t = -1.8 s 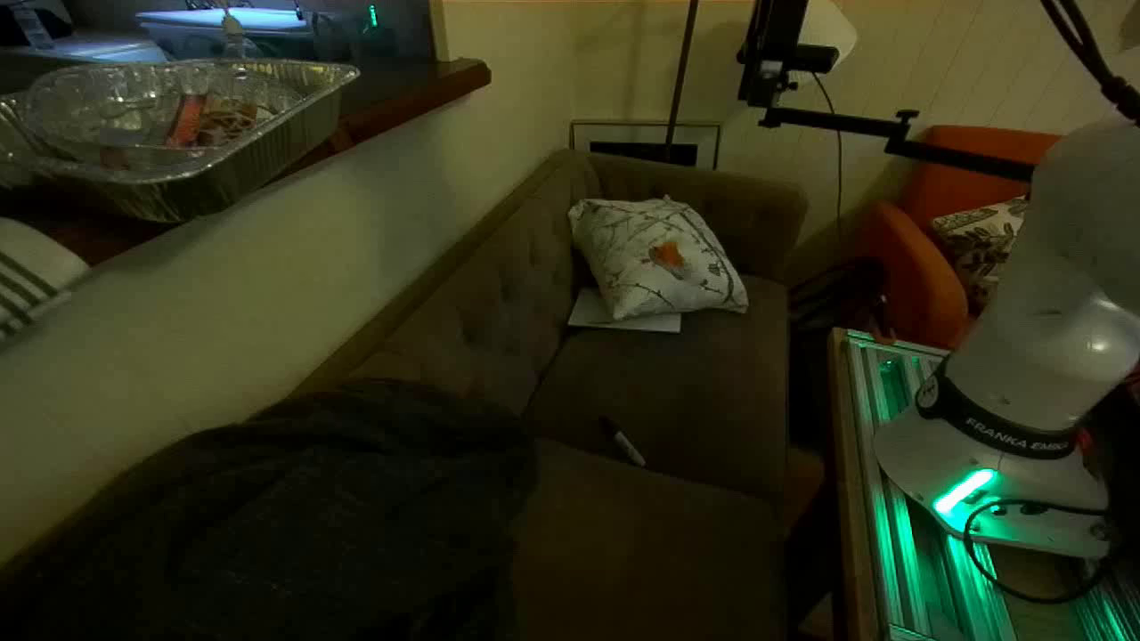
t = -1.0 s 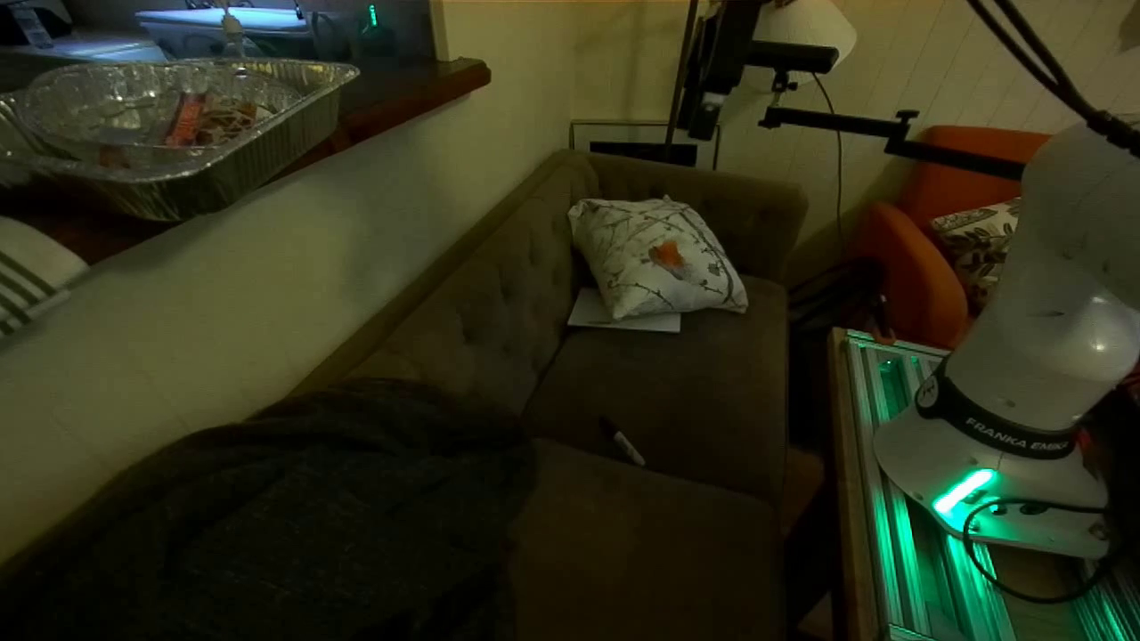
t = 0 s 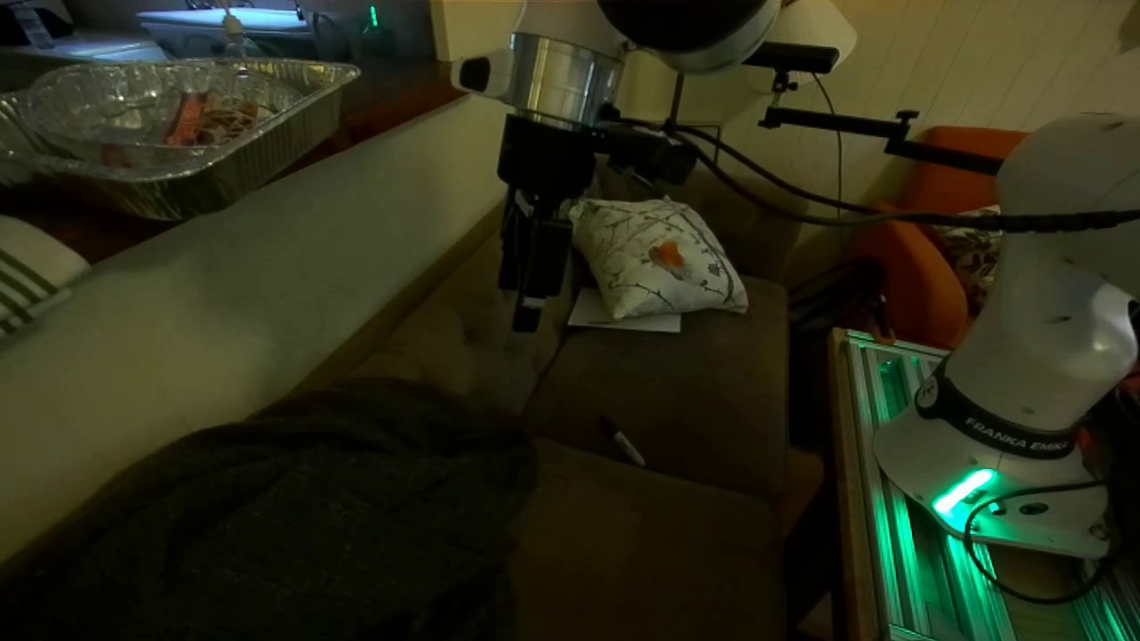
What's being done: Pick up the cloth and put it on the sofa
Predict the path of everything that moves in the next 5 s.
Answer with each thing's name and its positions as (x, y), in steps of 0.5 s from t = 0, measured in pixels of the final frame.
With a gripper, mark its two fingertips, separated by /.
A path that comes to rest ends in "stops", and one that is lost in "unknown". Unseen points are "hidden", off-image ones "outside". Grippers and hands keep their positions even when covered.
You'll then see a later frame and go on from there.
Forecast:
gripper: (508, 288)/(522, 327) (483, 311)/(495, 358) (402, 369)/(396, 428) (348, 394)/(342, 457) (293, 418)/(287, 486) (296, 424)/(294, 492) (293, 433)/(302, 500) (276, 464)/(285, 509) (280, 489)/(282, 495) (248, 500)/(248, 504) (289, 480)/(288, 484)

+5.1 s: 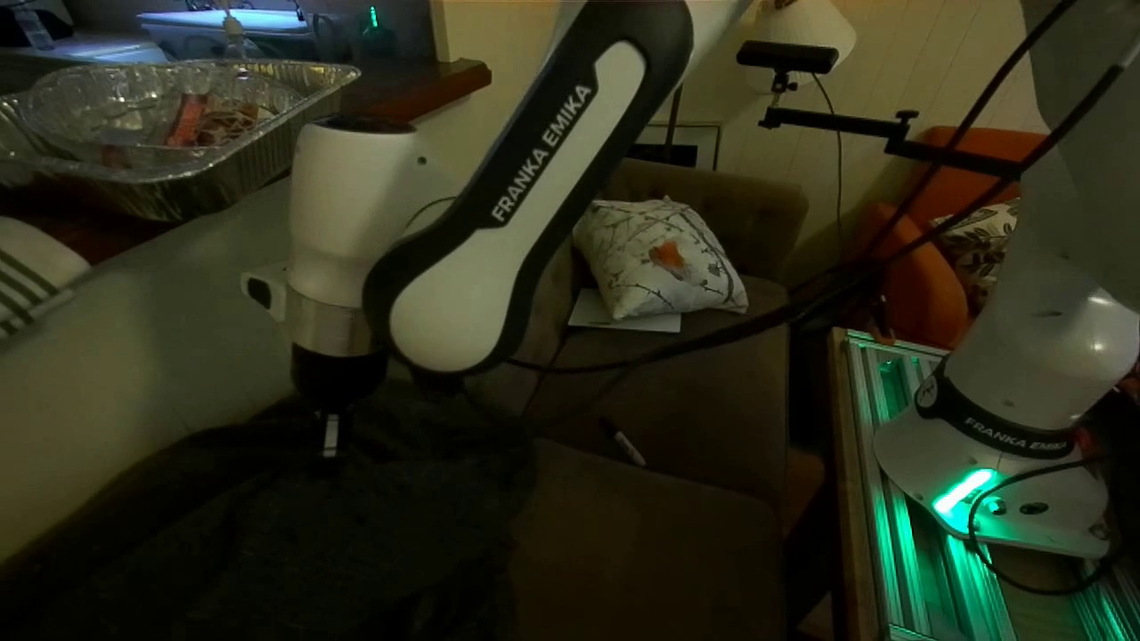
dark gray cloth: (297, 527) (309, 523) (321, 518) (360, 507) (416, 492) (473, 477) (510, 440) (538, 392) (539, 399) (534, 419) (531, 431)
gripper: (324, 469)/(324, 473) (451, 376)/(450, 379) (531, 337)/(530, 339) (542, 305)/(541, 307) (618, 218)/(617, 219) (636, 211)/(634, 212) (643, 175)/(641, 176) (637, 117)/(635, 118) (624, 125)/(614, 128) (621, 124)/(592, 134) (624, 137)/(587, 149)

